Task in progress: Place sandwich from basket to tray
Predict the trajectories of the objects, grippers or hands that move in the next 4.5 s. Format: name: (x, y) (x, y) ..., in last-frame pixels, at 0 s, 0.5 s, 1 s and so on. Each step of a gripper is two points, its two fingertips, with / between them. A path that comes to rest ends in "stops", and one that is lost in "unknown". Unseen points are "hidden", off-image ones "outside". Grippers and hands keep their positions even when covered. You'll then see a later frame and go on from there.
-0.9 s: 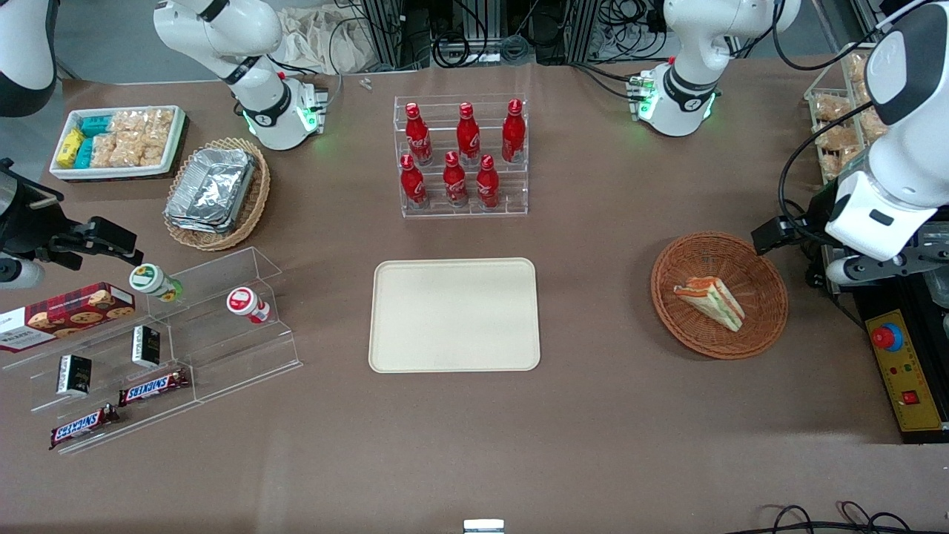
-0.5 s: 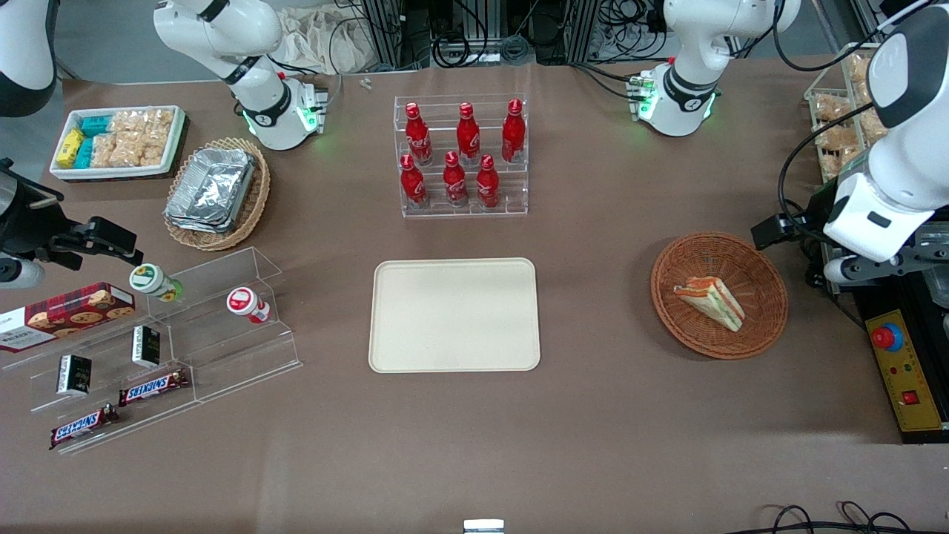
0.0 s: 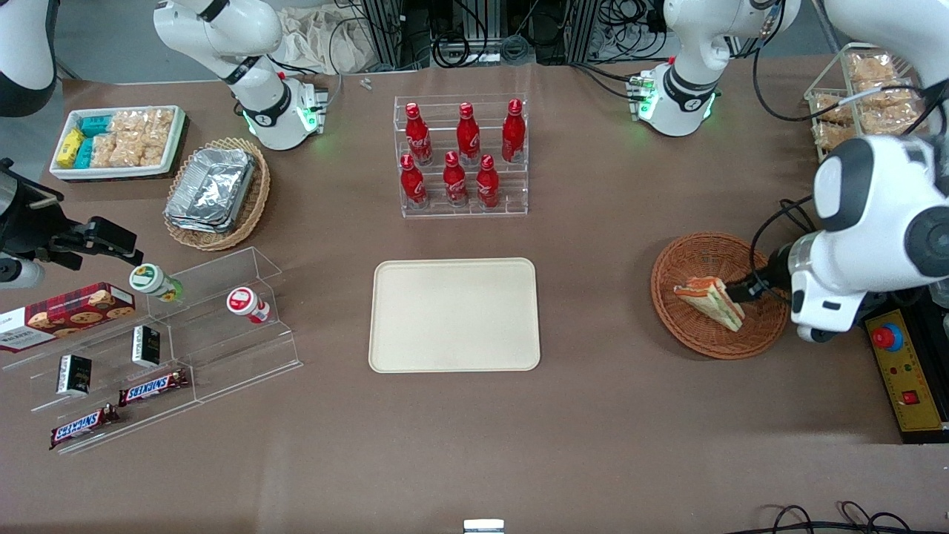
wrapped triangular sandwich: (712, 301) (712, 301) (712, 301) (721, 296) (684, 277) (624, 277) (560, 296) (506, 311) stops
gripper: (733, 289)/(774, 262) (709, 307)/(735, 276) (699, 307)/(721, 278) (708, 301)/(717, 290) (708, 263)/(717, 259) (582, 260)/(591, 259) (516, 293)/(524, 294) (506, 297)/(513, 298) (503, 301)/(531, 304) (563, 296)/(612, 293)

